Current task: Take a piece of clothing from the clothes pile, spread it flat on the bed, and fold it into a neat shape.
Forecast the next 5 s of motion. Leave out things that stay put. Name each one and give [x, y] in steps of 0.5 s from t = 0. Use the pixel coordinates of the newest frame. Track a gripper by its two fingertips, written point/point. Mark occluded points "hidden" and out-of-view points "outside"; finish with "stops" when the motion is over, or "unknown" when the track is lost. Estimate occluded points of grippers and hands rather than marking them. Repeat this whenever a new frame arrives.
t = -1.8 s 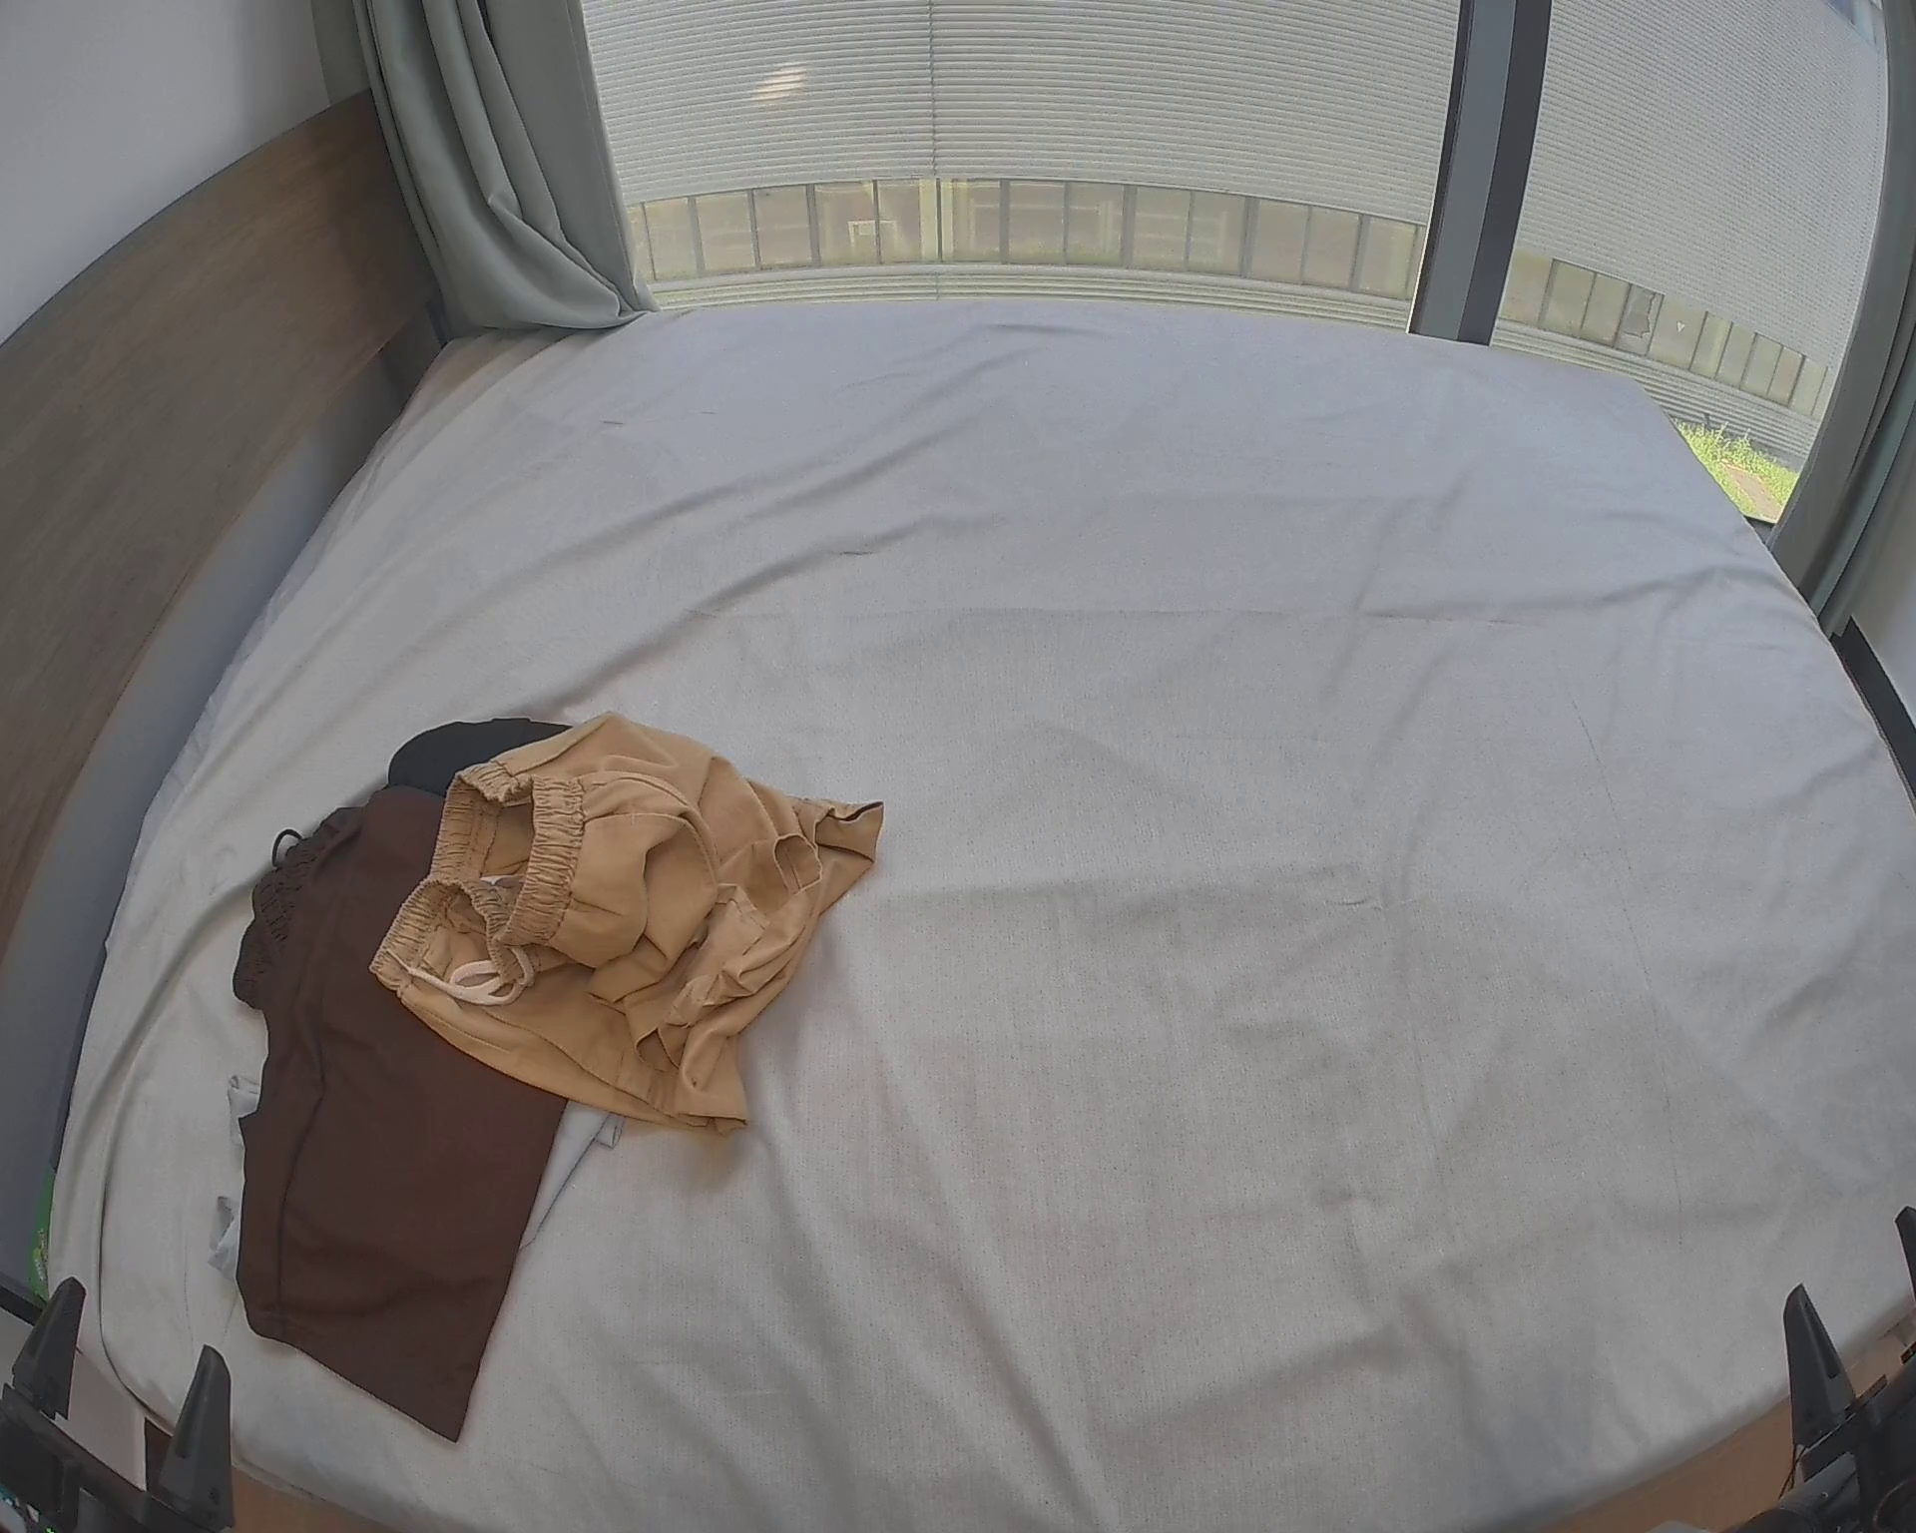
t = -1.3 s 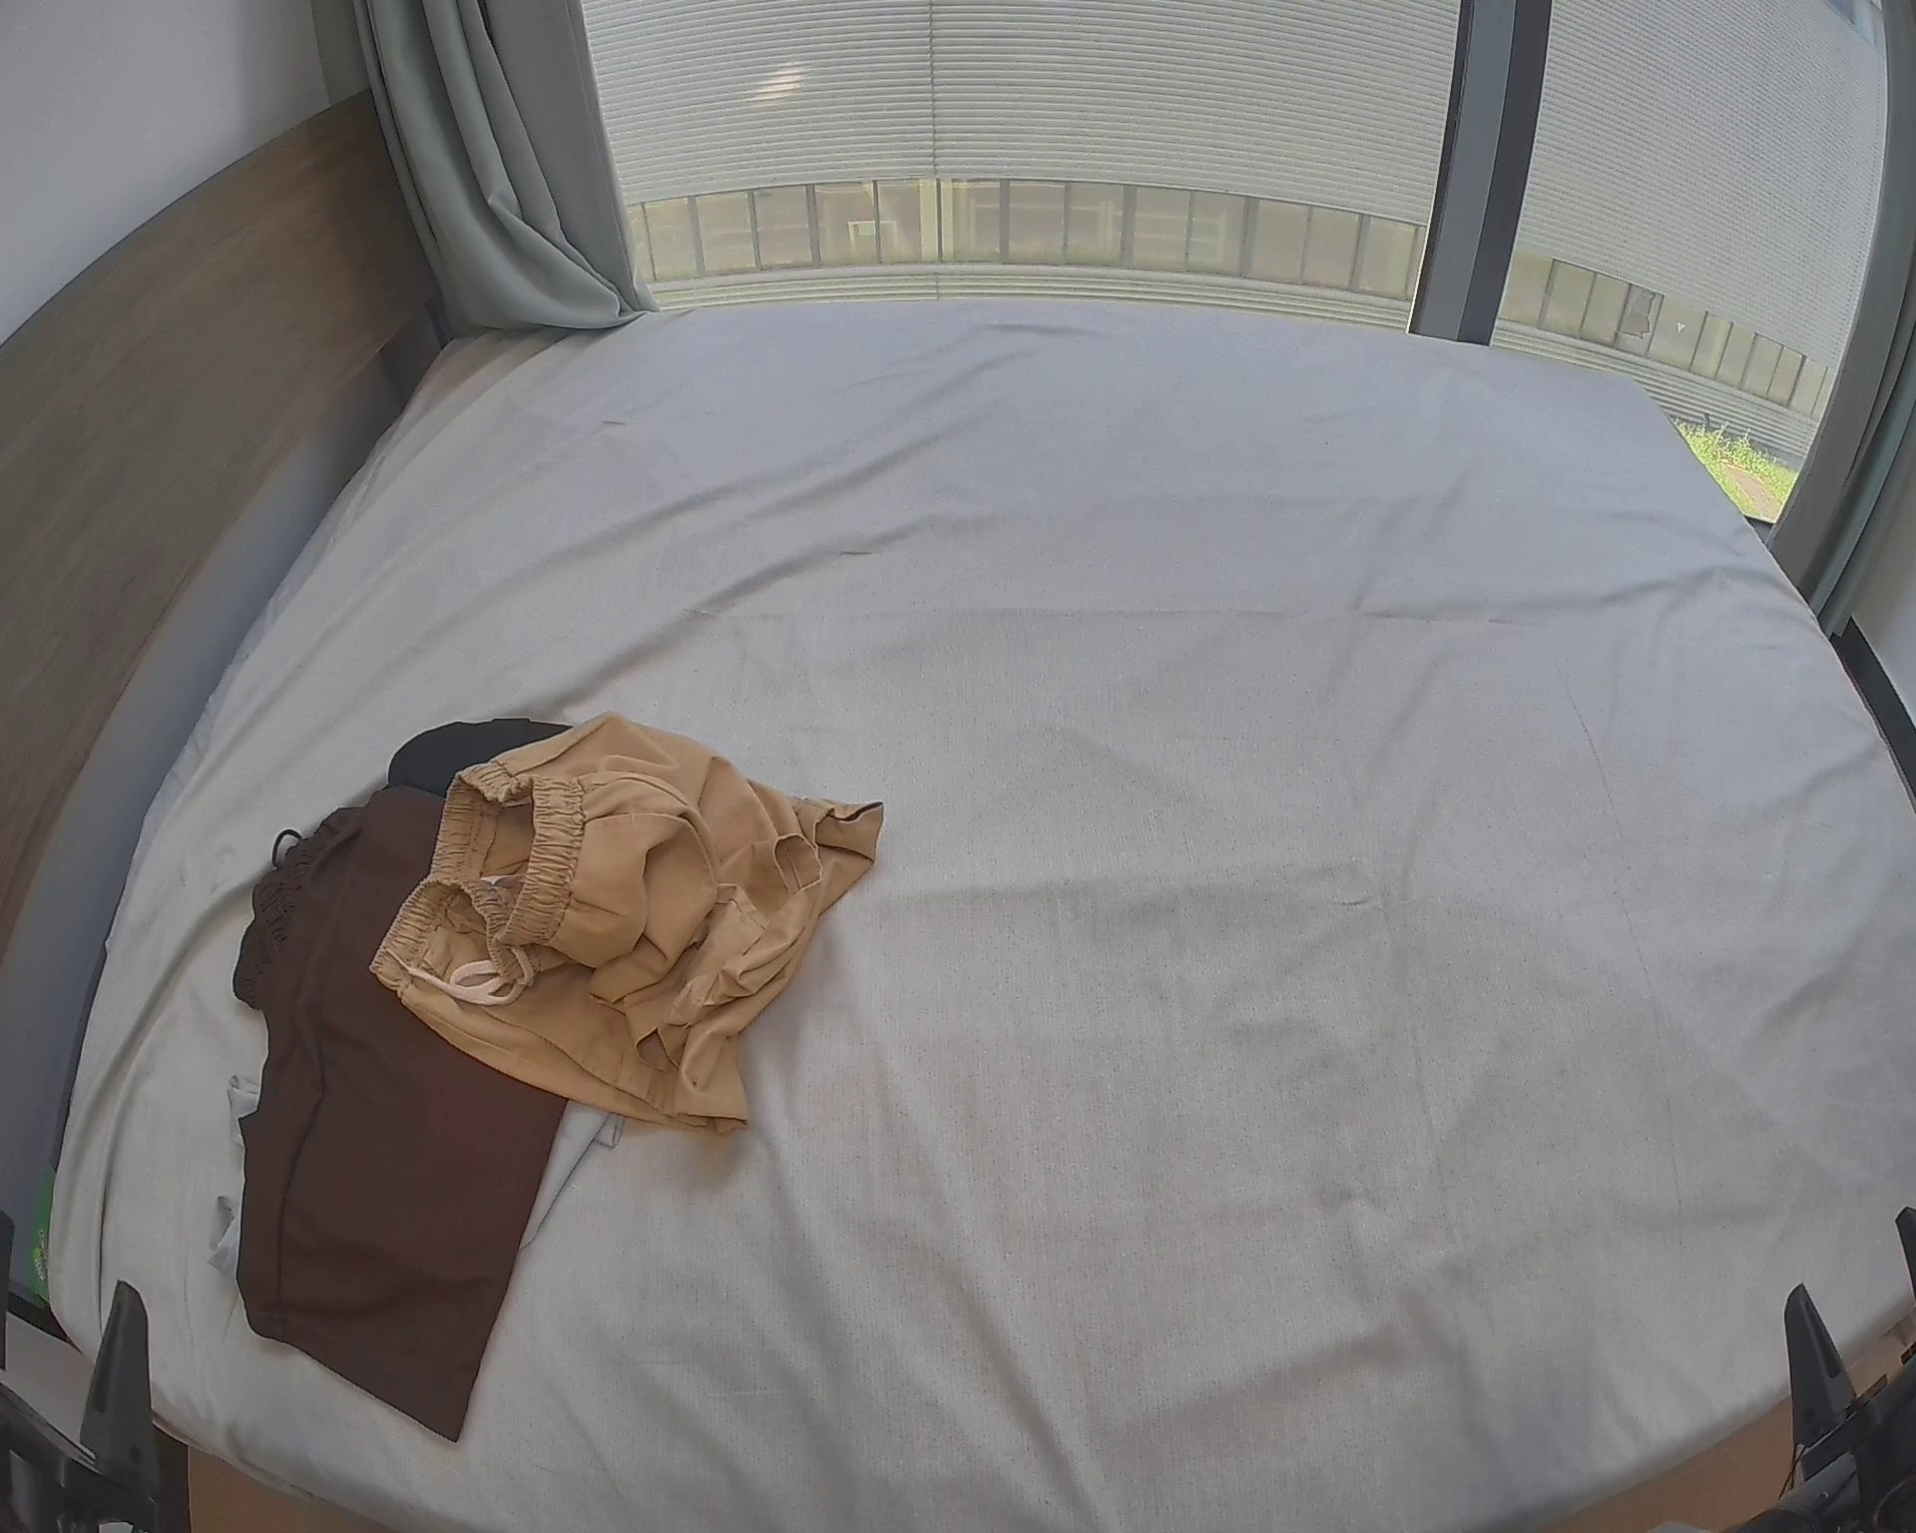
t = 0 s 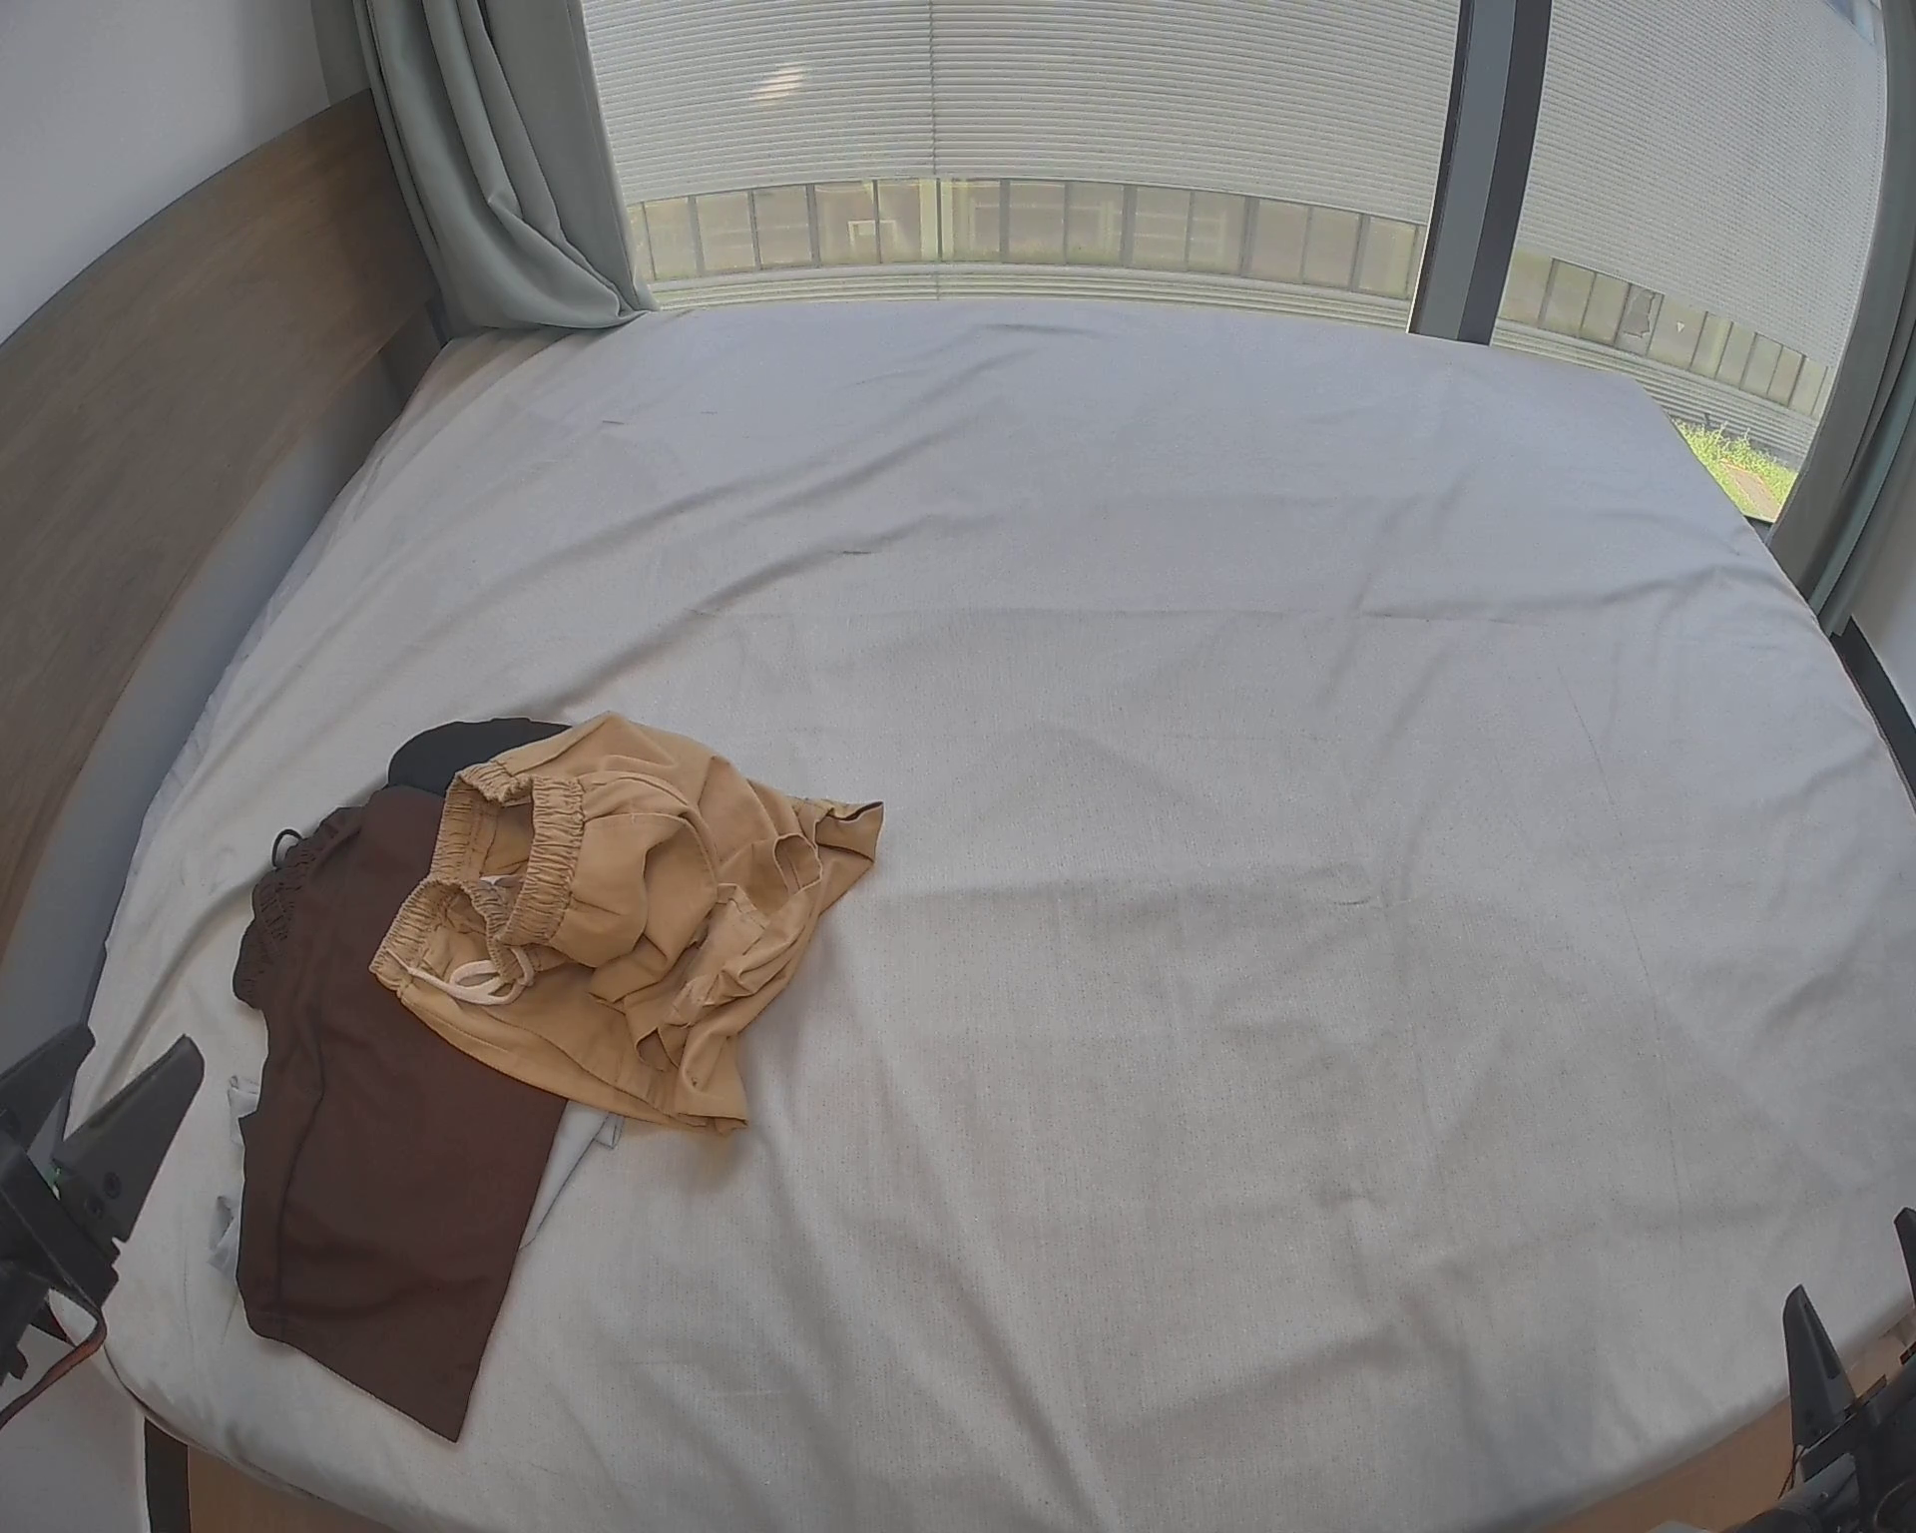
robot's left gripper: [90, 1034]/[192, 1055] [162, 953]/[268, 940] [259, 929]/[370, 917] [298, 883]/[407, 860] [351, 847]/[464, 815] [415, 844]/[529, 811] [470, 838]/[579, 798] [525, 841]/[629, 794] [571, 835]/[673, 787] [612, 822]/[632, 812] [604, 820]/[609, 817]

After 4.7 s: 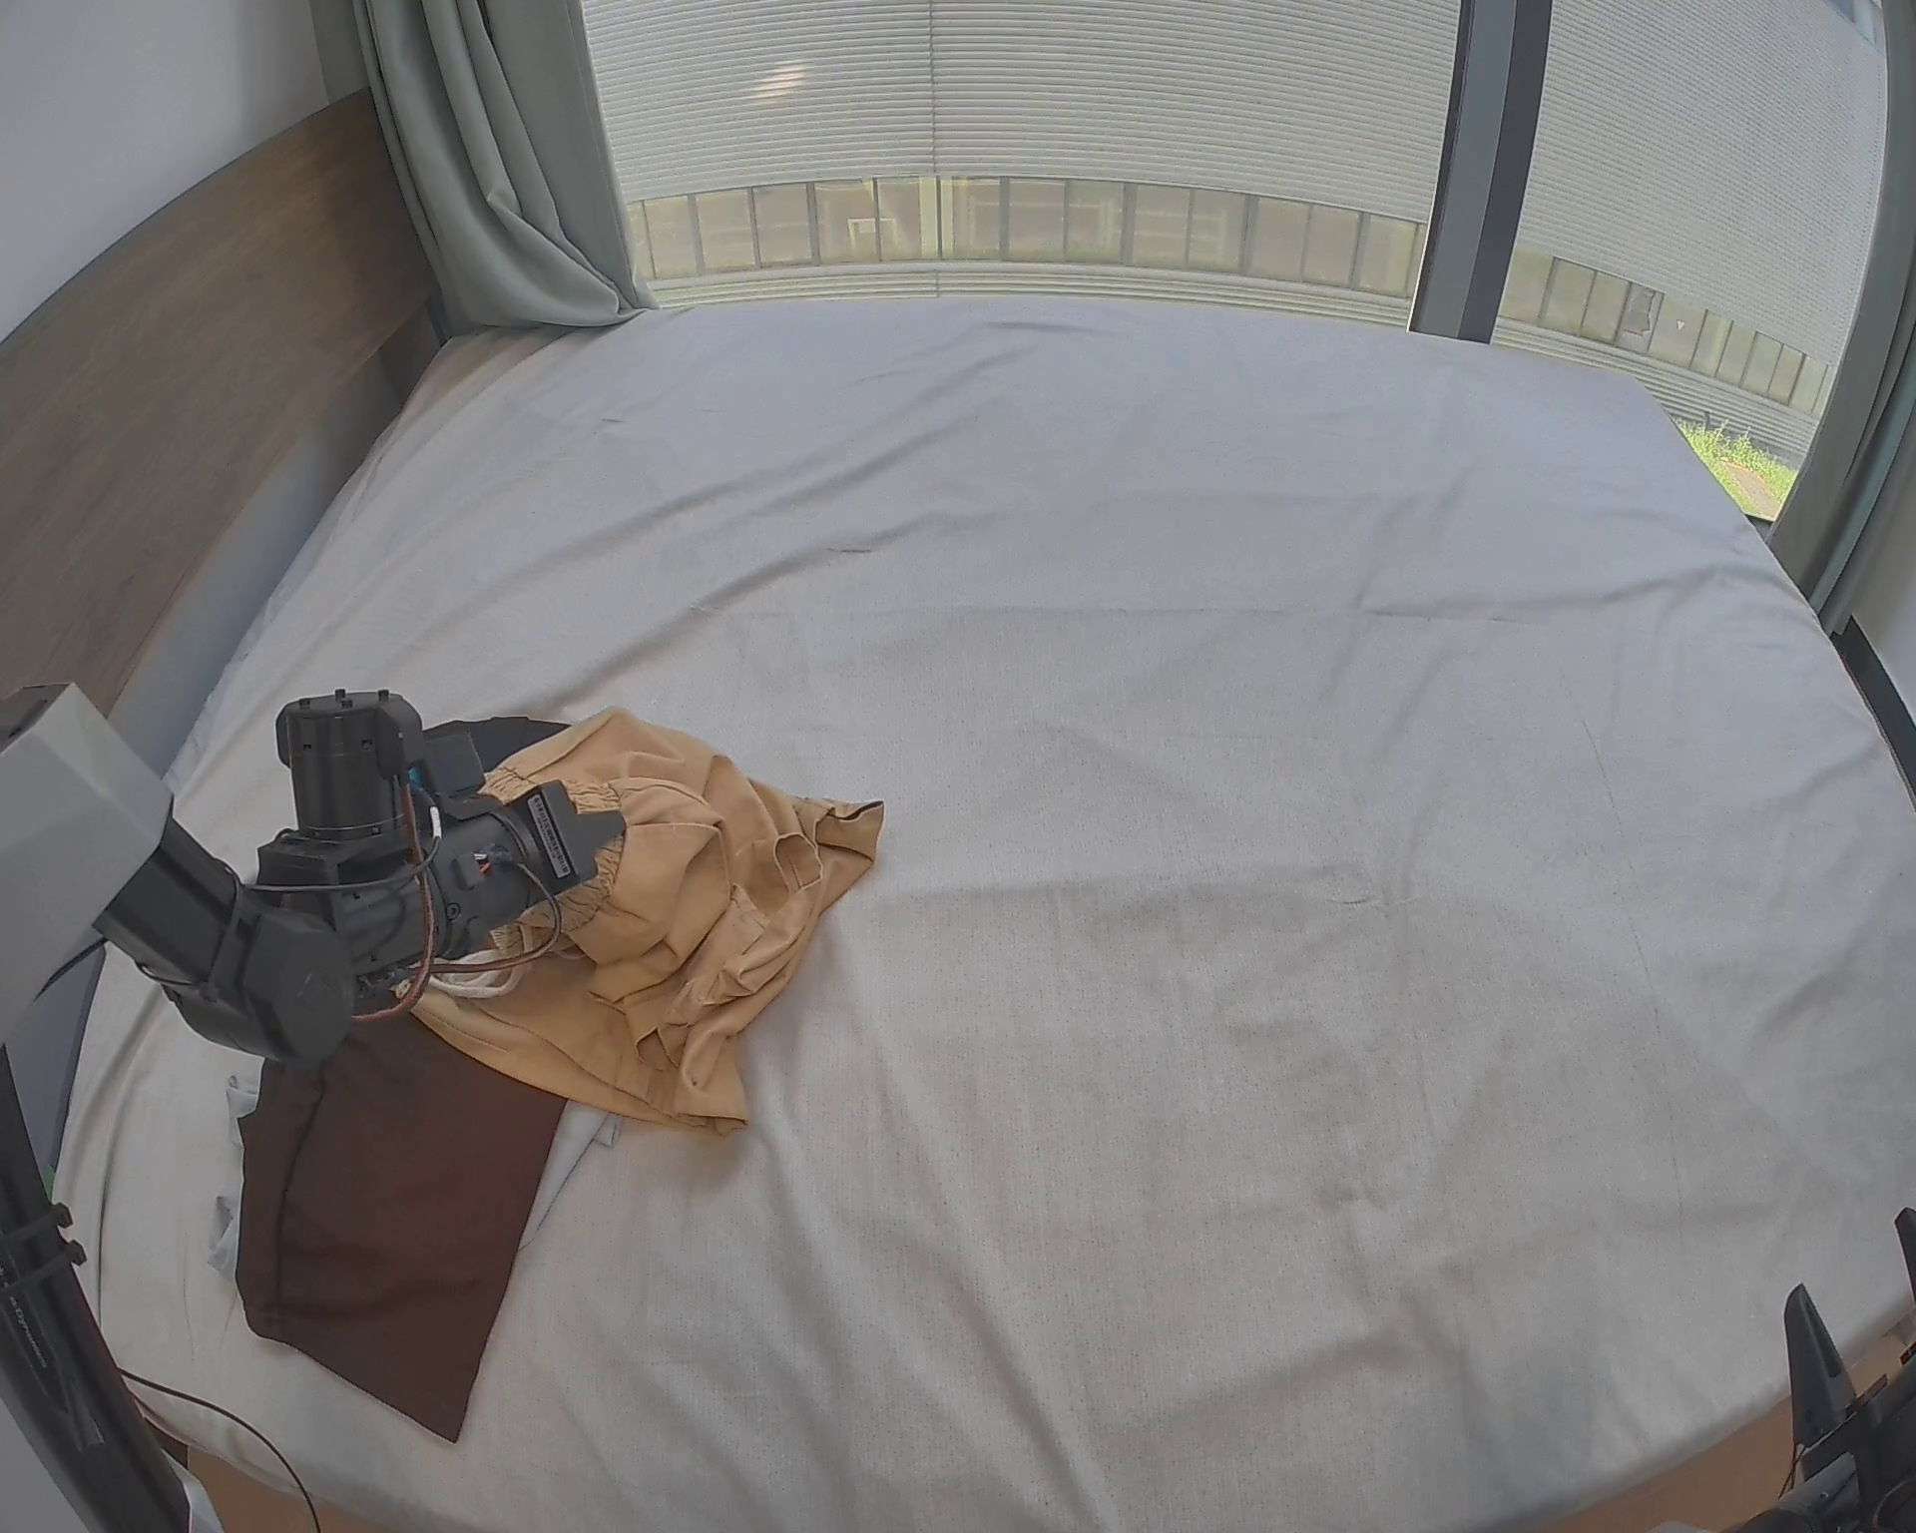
tan drawstring shorts: [626, 910] [630, 908] [632, 909] [609, 927] [595, 953] [641, 949] [776, 919] [912, 947] [1037, 981] [1153, 994] [1281, 964]
robot's left gripper: [619, 830]/[624, 827] [589, 822]/[594, 818] [523, 808]/[527, 803] [471, 770]/[475, 764] [498, 755]/[501, 749] [560, 718]/[563, 711] [744, 642]/[747, 632] [1044, 624]/[1049, 615] [1287, 769]/[1295, 762] [1455, 665]/[1462, 654] [1460, 419]/[1465, 402]

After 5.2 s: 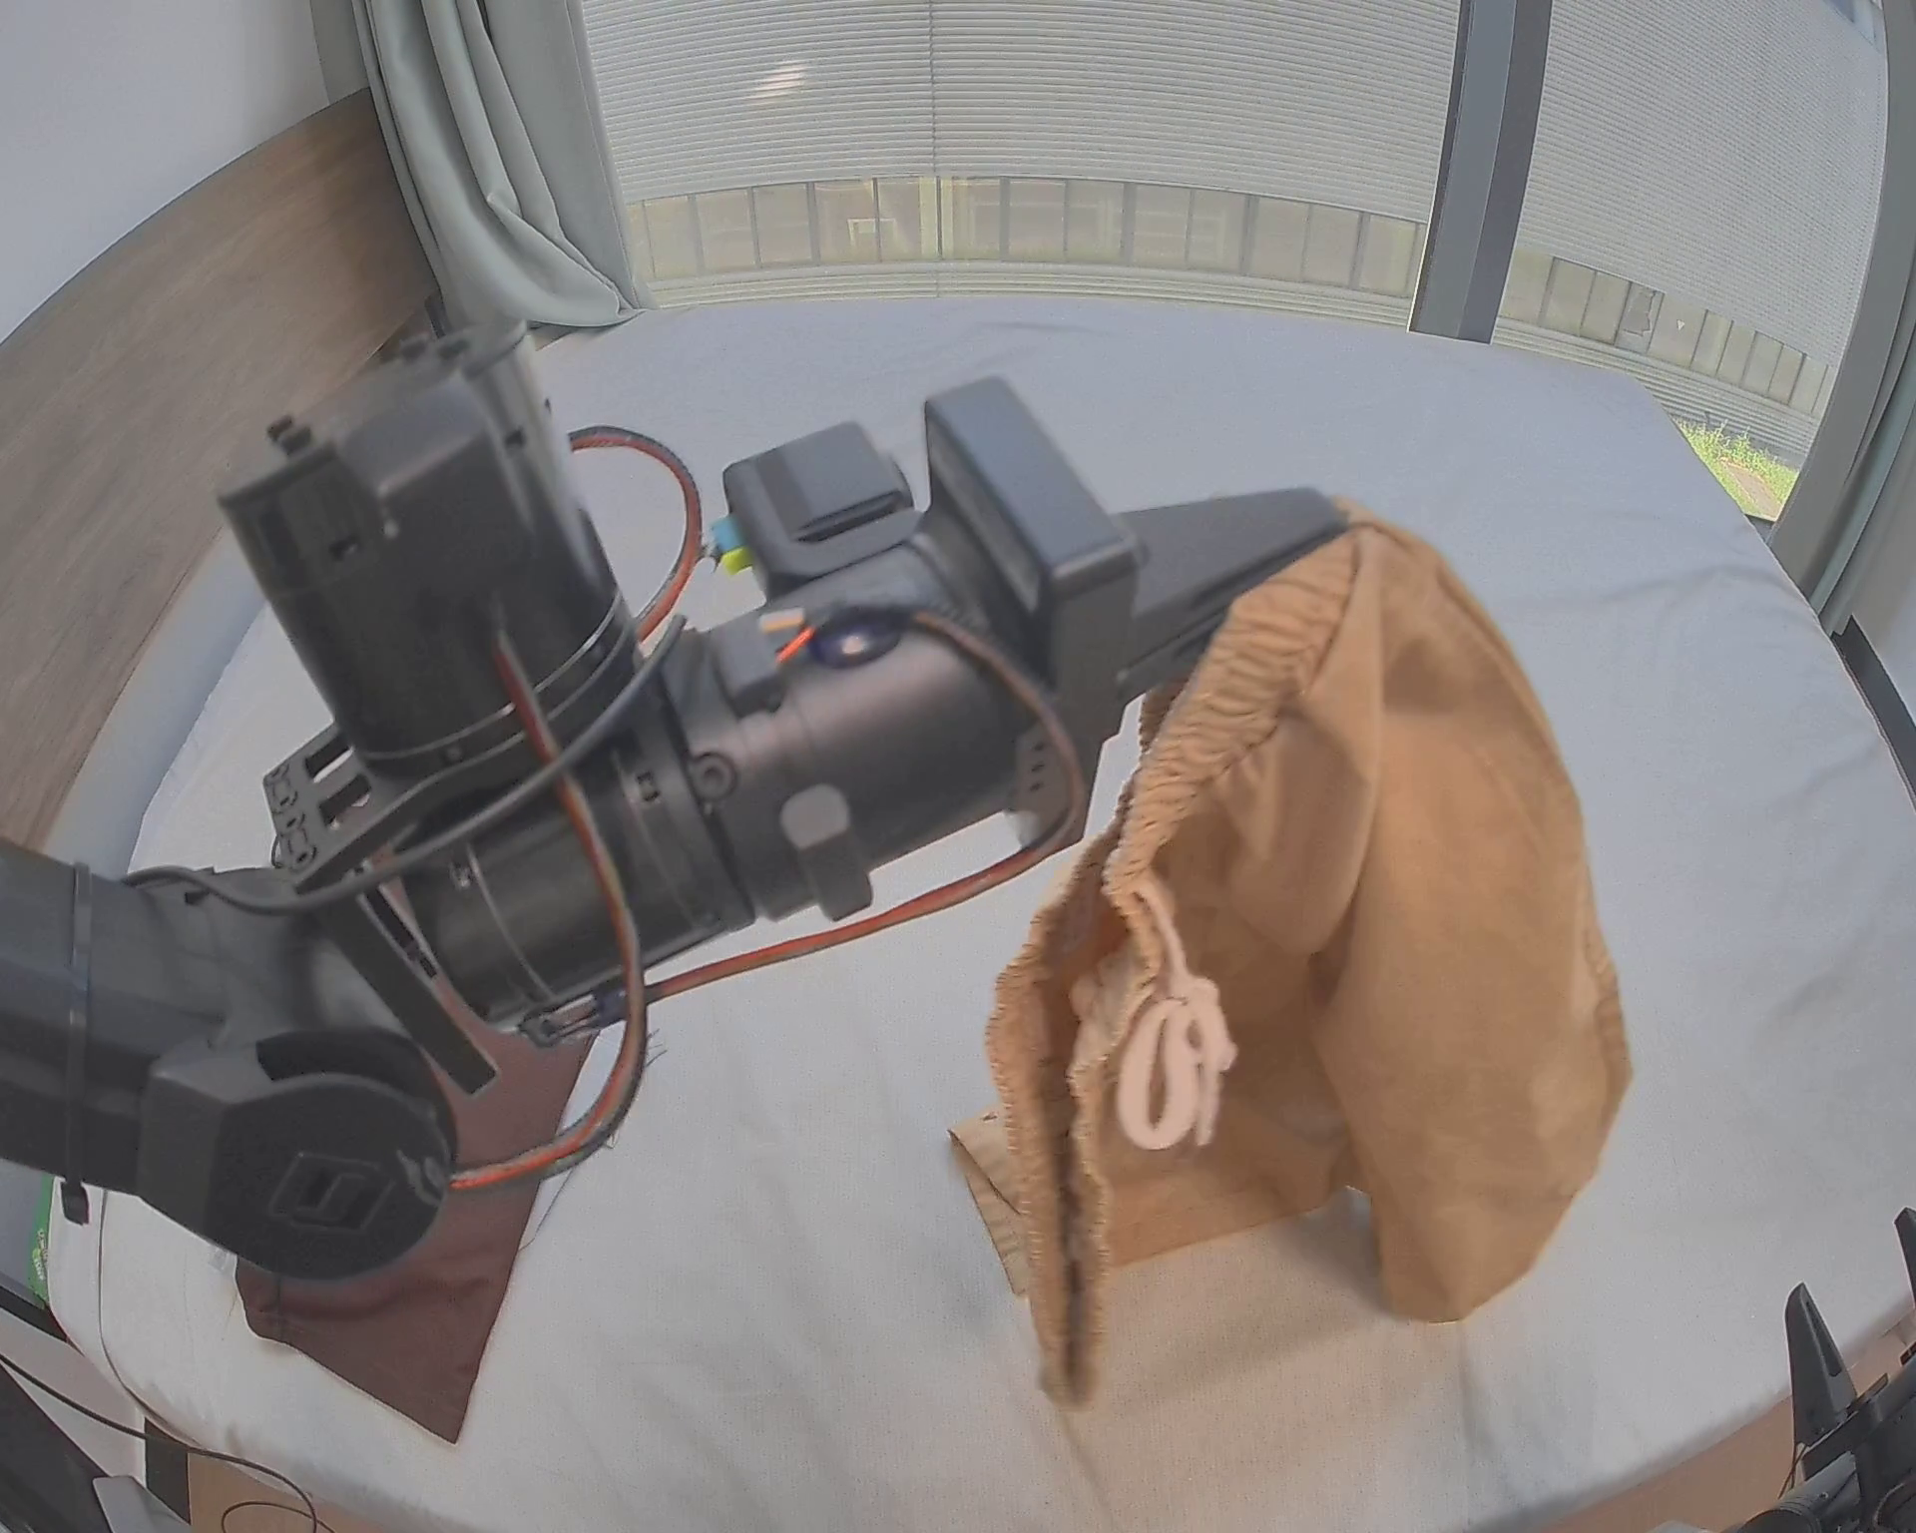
tan drawstring shorts: [1332, 952] [1226, 990] [1120, 1028] [1056, 1055] [1053, 1066] stops
robot's left gripper: [1316, 537]/[1321, 523] [1032, 722]/[1037, 715] [823, 786]/[826, 780] [726, 819]/[729, 814] [743, 879]/[747, 875] [730, 880]/[734, 876] [722, 872]/[726, 867] stops
robot's right gripper: [1801, 1287]/[1902, 1213] [1801, 1287]/[1902, 1213] [1801, 1287]/[1902, 1213] [1800, 1287]/[1902, 1214] [1799, 1288]/[1901, 1214] [1799, 1289]/[1902, 1213] [1796, 1291]/[1902, 1212] [1806, 1281]/[1911, 1202] outside [1792, 1133]/[1857, 1036] [1682, 1137]/[1738, 1033]

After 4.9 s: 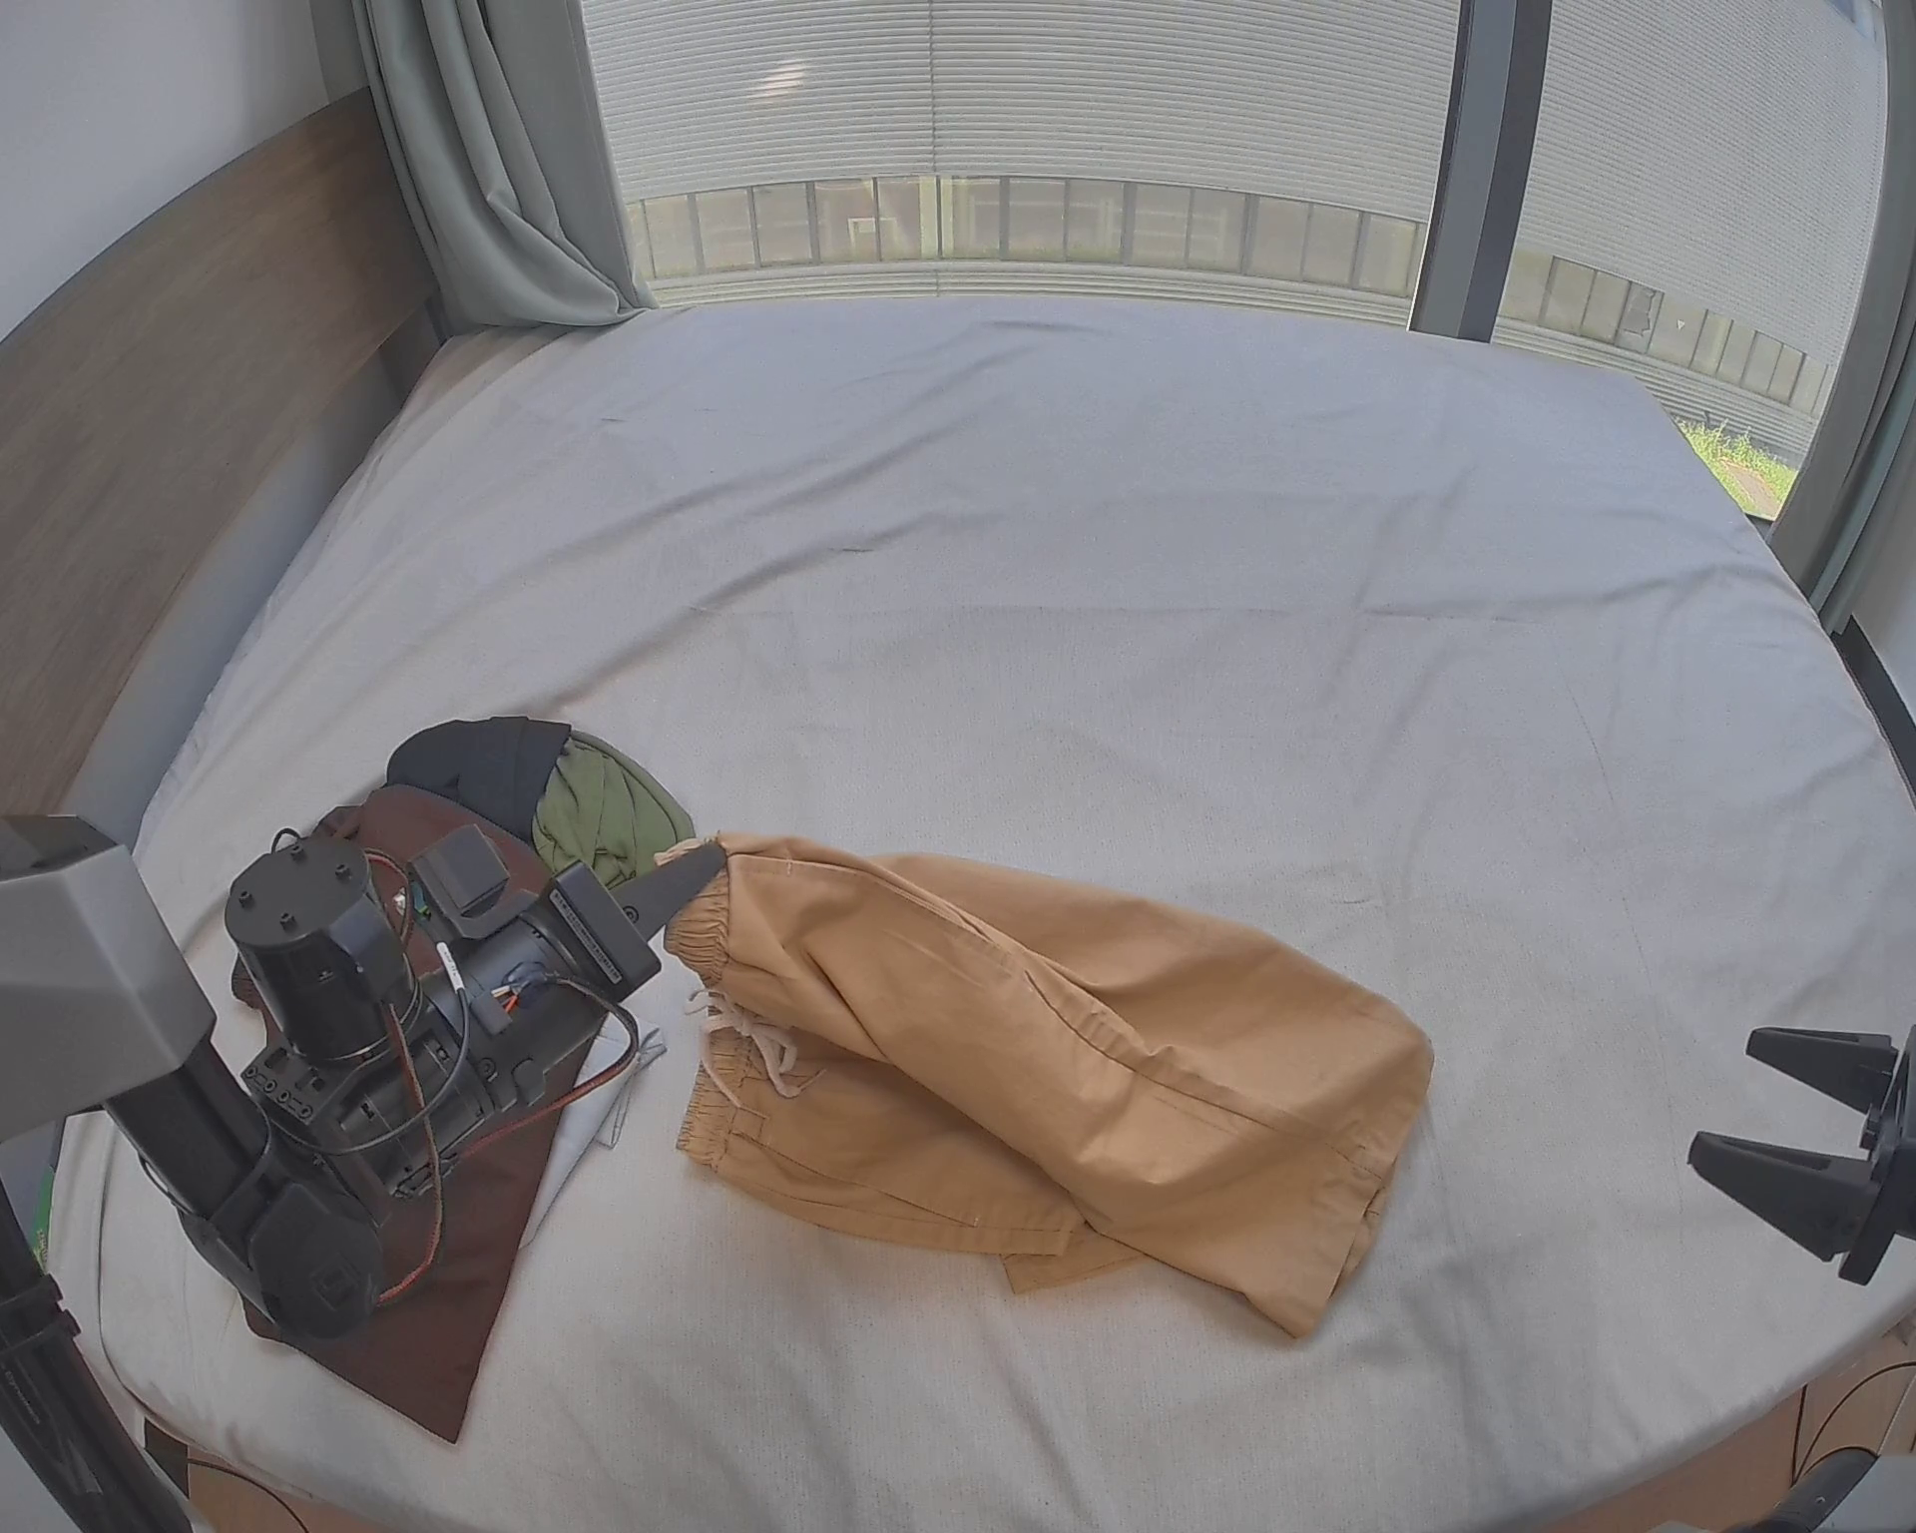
robot's right gripper: [1699, 1138]/[1754, 1036] [1610, 1107]/[1667, 1026] [1511, 1152]/[1576, 1091] [1426, 1161]/[1499, 1116] [1375, 1184]/[1455, 1149] [1343, 1182]/[1424, 1152] [1311, 1204]/[1392, 1183] [1300, 1206]/[1382, 1190] [1291, 1177]/[1374, 1168] [1336, 1162]/[1340, 1162] [1366, 1124]/[1369, 1123]

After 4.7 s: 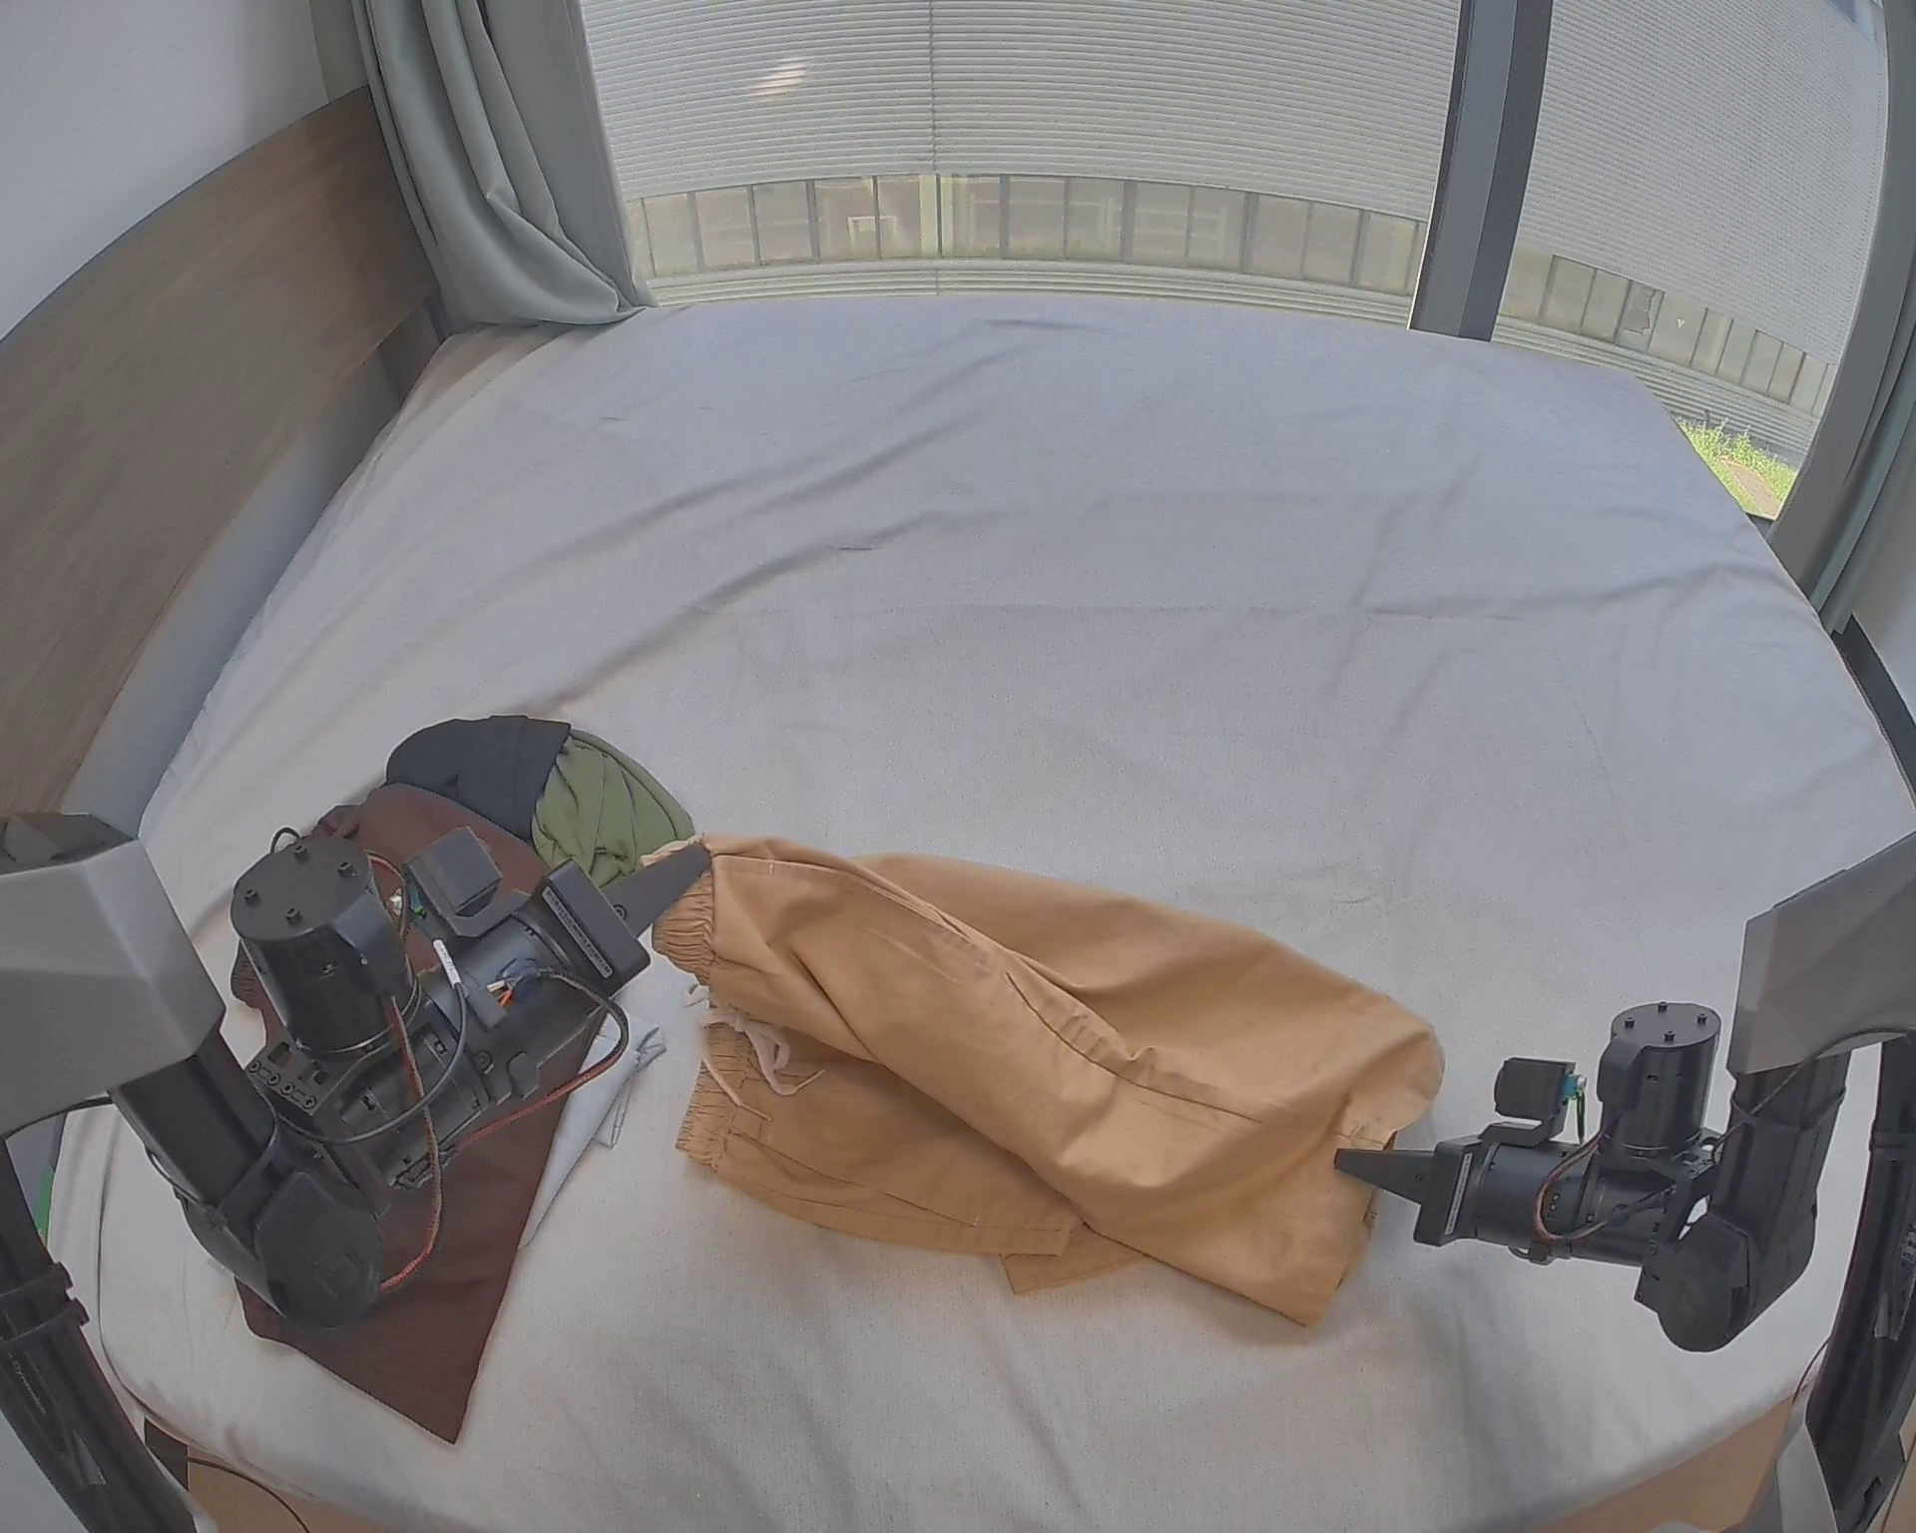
tan drawstring shorts: [1048, 1069] [1048, 1066] [1048, 1063] [1048, 1063] [1048, 1063] [1048, 1062] [1048, 1060] [1044, 1050] [1038, 1038] [1017, 1017] [1016, 1004]
robot's left gripper: [698, 865]/[702, 861] [687, 861]/[691, 858] [689, 861]/[693, 857] [689, 860]/[693, 856] [687, 855]/[692, 851] [687, 853]/[691, 849] [688, 853]/[692, 850] [684, 846]/[687, 843] [646, 829]/[650, 826] [562, 789]/[565, 786] [553, 786]/[556, 783]
robot's right gripper: [1340, 1152]/[1343, 1152] [1390, 1102]/[1391, 1101] [1399, 1076]/[1403, 1073] [1340, 1111]/[1388, 1085] [1293, 1136]/[1344, 1104] [1269, 1136]/[1322, 1105] [1302, 1090]/[1305, 1089] [1329, 1018]/[1332, 1017] [1361, 947]/[1363, 945] [1376, 893]/[1378, 891] [1406, 851]/[1408, 850]

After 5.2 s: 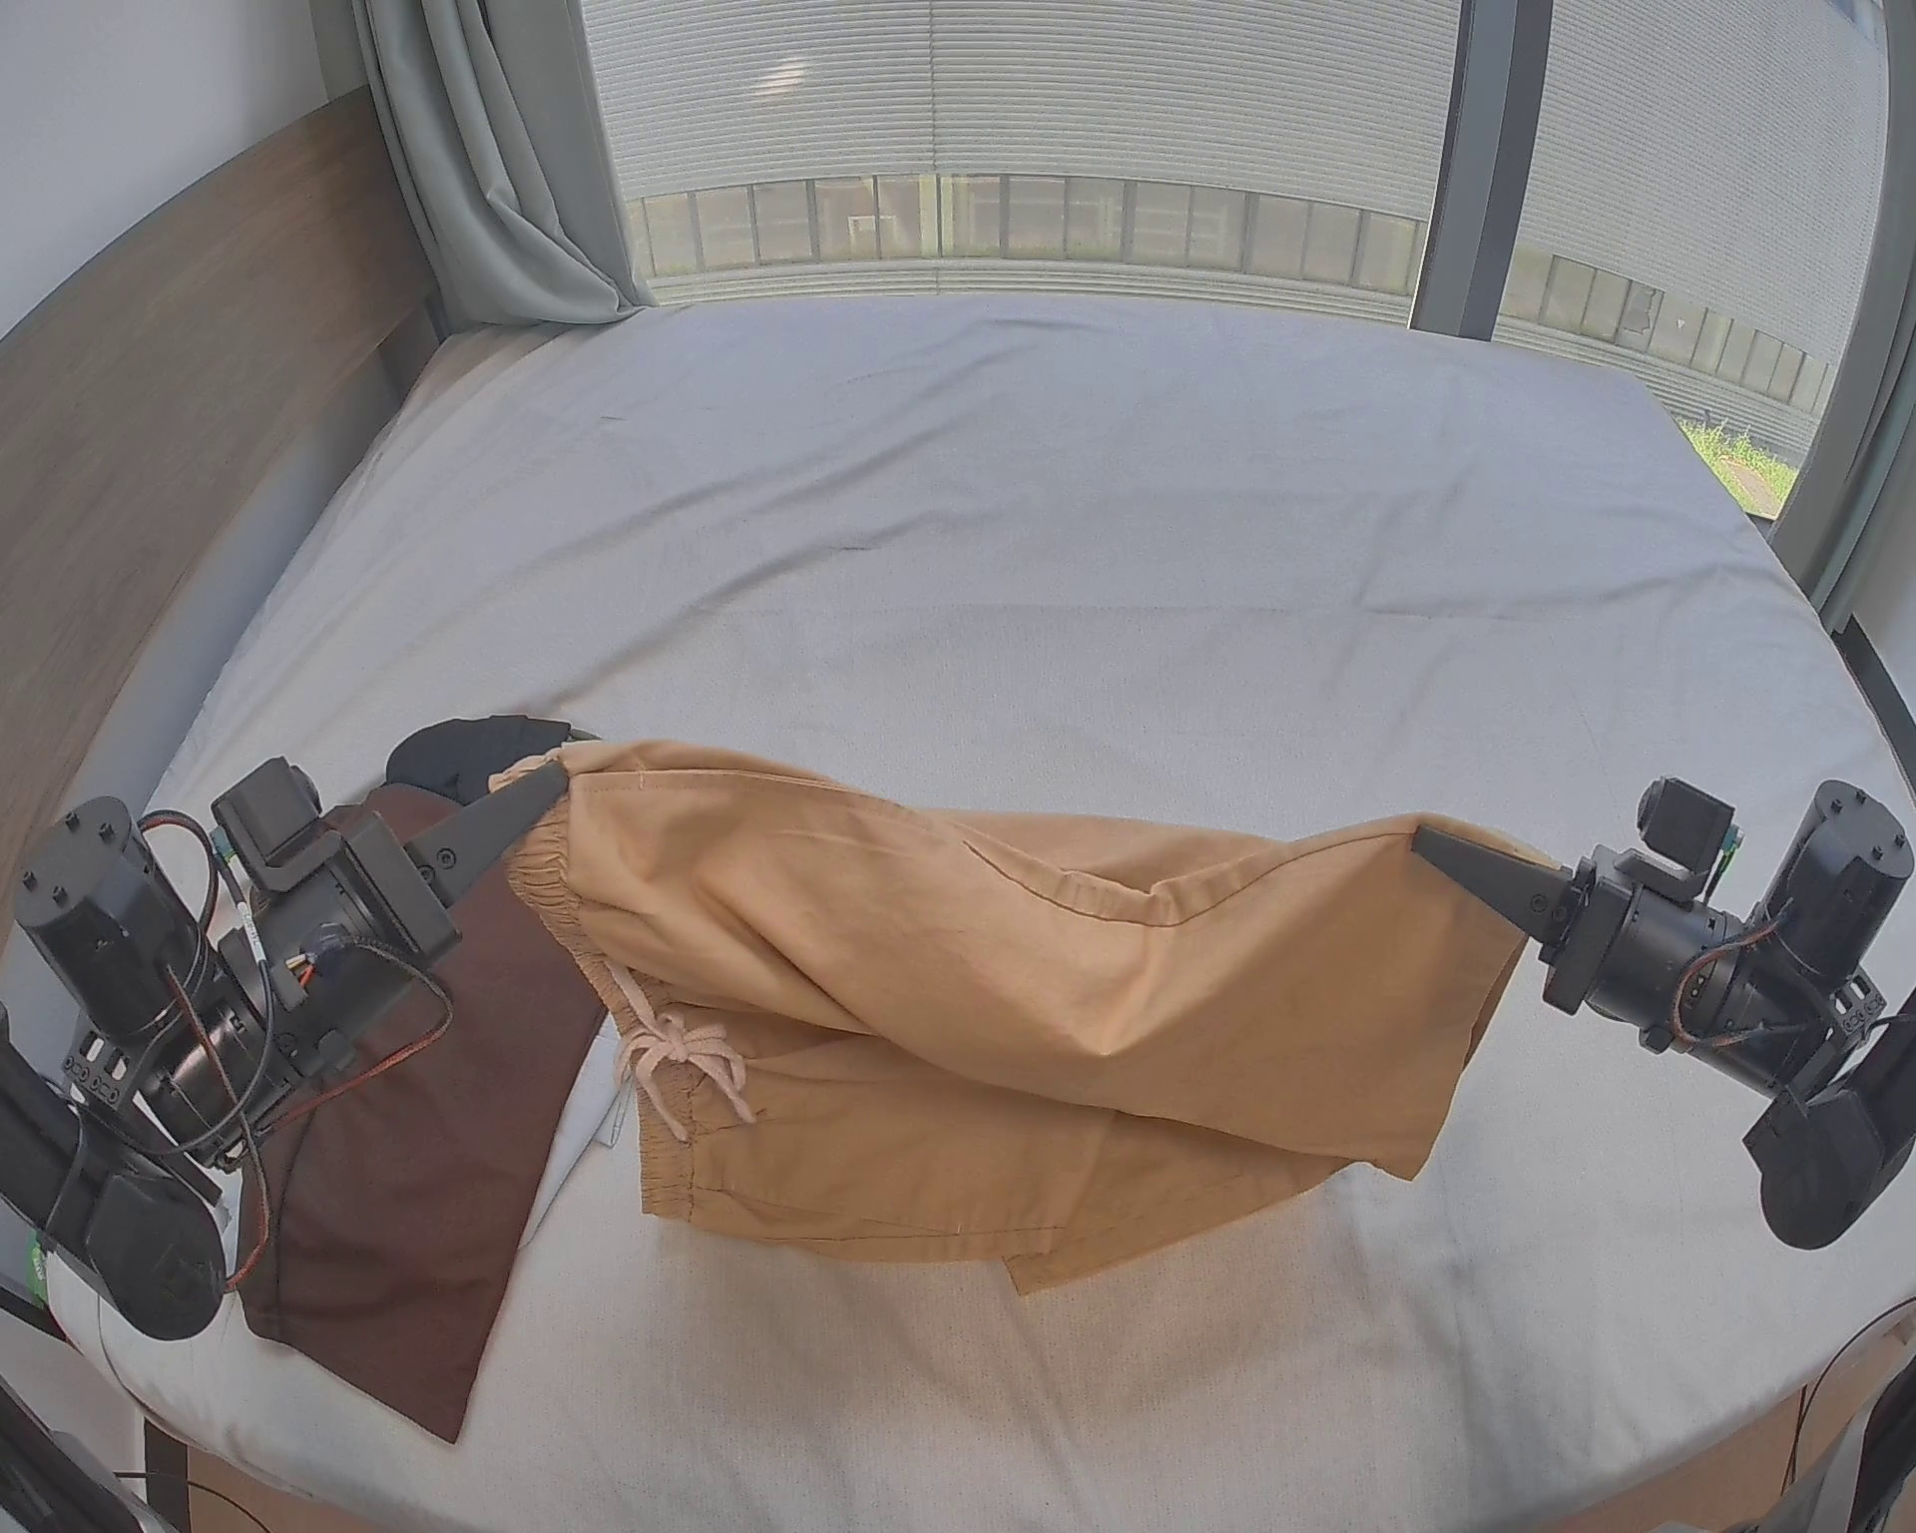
tan drawstring shorts: [1018, 1000] [1021, 982] [1024, 970] [1026, 961] [1024, 958] [1009, 946] [996, 933] [988, 913] [985, 910] [979, 913] [976, 925]
robot's left gripper: [556, 784]/[559, 781] [530, 756]/[533, 753] [526, 752]/[529, 748] [519, 740]/[521, 737] [522, 738]/[525, 735] [521, 725]/[524, 721] [531, 706]/[534, 703] [567, 685]/[571, 682] [596, 673]/[599, 669] [622, 673]/[625, 669] [621, 710]/[669, 643]
robot's right gripper: [1421, 833]/[1423, 832] [1446, 810]/[1447, 809] [1465, 793]/[1467, 792] [1491, 769]/[1493, 768] [1489, 764]/[1490, 763] [1458, 714]/[1461, 713] [1429, 679]/[1431, 679] [1396, 619]/[1398, 620] [1360, 610]/[1362, 611] [1322, 597]/[1324, 599] [1293, 587]/[1342, 606]

